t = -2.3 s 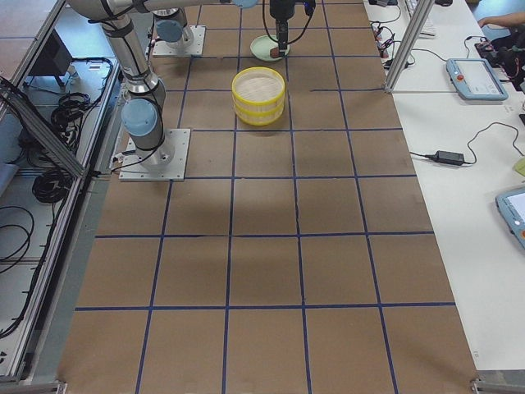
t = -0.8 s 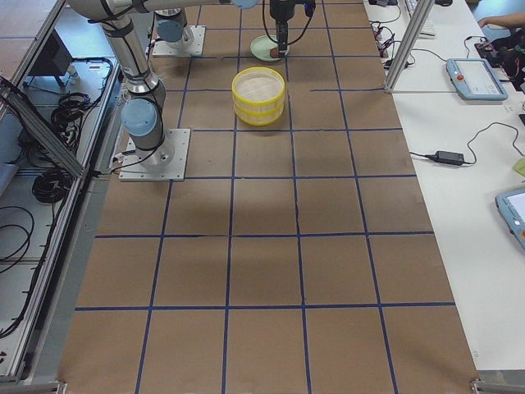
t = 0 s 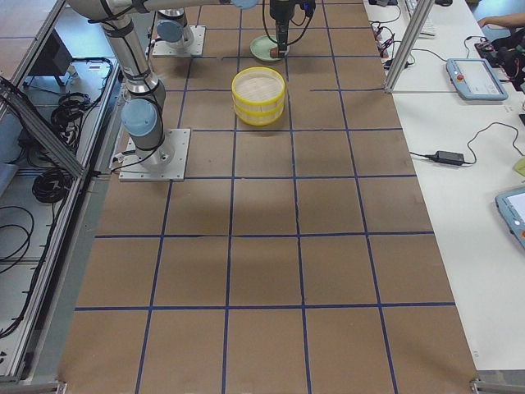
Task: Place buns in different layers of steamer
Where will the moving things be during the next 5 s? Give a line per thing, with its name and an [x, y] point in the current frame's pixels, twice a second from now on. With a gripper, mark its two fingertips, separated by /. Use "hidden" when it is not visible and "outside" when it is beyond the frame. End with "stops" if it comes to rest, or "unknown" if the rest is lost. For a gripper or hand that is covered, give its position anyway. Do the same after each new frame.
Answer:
yellow steamer layer: [258, 90] [258, 90] [258, 90] [258, 90] [258, 90] [259, 91] [263, 92] [268, 94] [272, 96] [273, 102] [272, 107]
robot's left gripper: [277, 23]/[280, 34] [276, 32]/[278, 43] [276, 36]/[278, 44] [278, 40]/[278, 41] [278, 23]/[279, 24] outside outside [276, 7]/[276, 7] [280, 28]/[280, 28] [279, 53]/[279, 53] [272, 73]/[275, 75]
robot's right gripper: [280, 41]/[281, 57] [277, 44]/[279, 60] [274, 53]/[276, 69] [271, 83]/[273, 99] [264, 96]/[265, 110] [262, 102]/[263, 110] [263, 105]/[263, 107] [266, 105]/[266, 107] [274, 114]/[274, 115] [274, 123]/[274, 125] [273, 124]/[273, 126]

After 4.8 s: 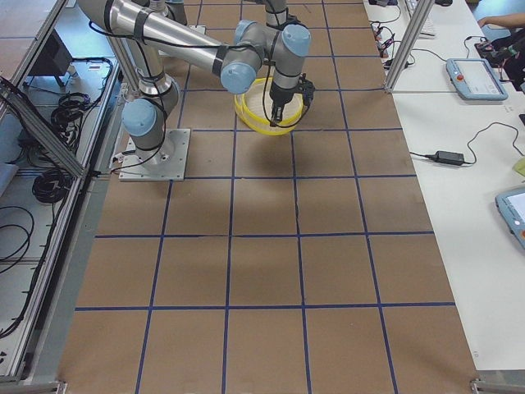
yellow steamer layer: [273, 107] [271, 108] [270, 107] [270, 102] [270, 98] [266, 92] [263, 89] [261, 89] stops
robot's left gripper: [275, 67]/[275, 67] [267, 74]/[277, 80] [258, 73]/[271, 82] [254, 71]/[266, 81] [273, 49]/[280, 61] [284, 28]/[287, 40] [276, 39]/[278, 53] [275, 37]/[277, 51] [274, 40]/[275, 53] [274, 42]/[275, 53] [274, 47]/[274, 50]
robot's right gripper: [273, 124]/[273, 126] [272, 124]/[272, 126] [270, 125]/[270, 126] [271, 122]/[271, 124] [273, 116]/[273, 117] [273, 102]/[273, 103] [267, 102]/[267, 104] [265, 103]/[265, 104] [263, 104]/[264, 106] [262, 105]/[263, 107] [263, 100]/[265, 109]

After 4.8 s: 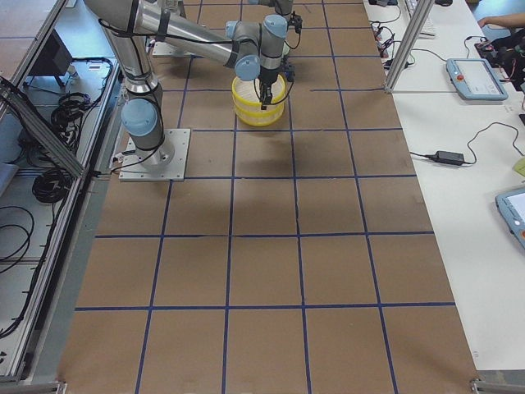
brown bun: hidden hidden hidden hidden [270, 52] [267, 66] [265, 79] [263, 92] stops
robot's left gripper: [274, 45]/[274, 52] [275, 46]/[275, 47] [277, 32]/[277, 33] [276, 29]/[277, 30] [271, 48]/[272, 49] [266, 67]/[268, 68] [263, 62]/[270, 68] [285, 22]/[287, 30] outside outside outside
robot's right gripper: [262, 104]/[263, 109] [270, 85]/[273, 99] [279, 43]/[281, 60] [279, 40]/[280, 57] [277, 43]/[278, 58] stops

